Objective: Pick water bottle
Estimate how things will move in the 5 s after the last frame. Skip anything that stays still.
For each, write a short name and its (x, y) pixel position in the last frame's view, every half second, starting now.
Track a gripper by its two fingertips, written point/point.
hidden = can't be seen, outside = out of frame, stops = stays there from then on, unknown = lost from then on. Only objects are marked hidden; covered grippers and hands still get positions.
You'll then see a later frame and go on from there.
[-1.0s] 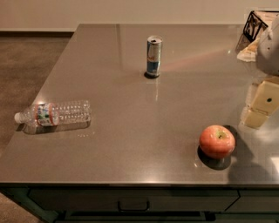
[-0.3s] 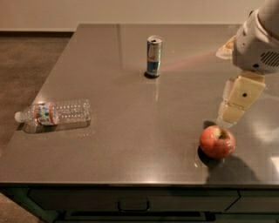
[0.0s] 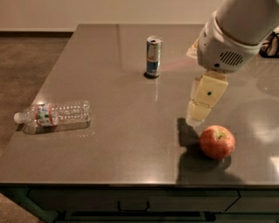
clear plastic water bottle: (55, 114) (55, 114) (55, 114) (55, 114) (55, 114) (55, 114) (55, 114) (55, 114) (56, 111) (56, 99) (57, 84)
robot gripper: (193, 124)/(195, 98) (153, 128)/(157, 101) (125, 131)/(128, 104) (102, 134)/(105, 107) (84, 138)/(88, 110) (72, 138)/(76, 112) (69, 134)/(73, 112) (66, 130)/(71, 111) (66, 123)/(70, 110) (67, 111)/(71, 98) (69, 95)/(72, 83)

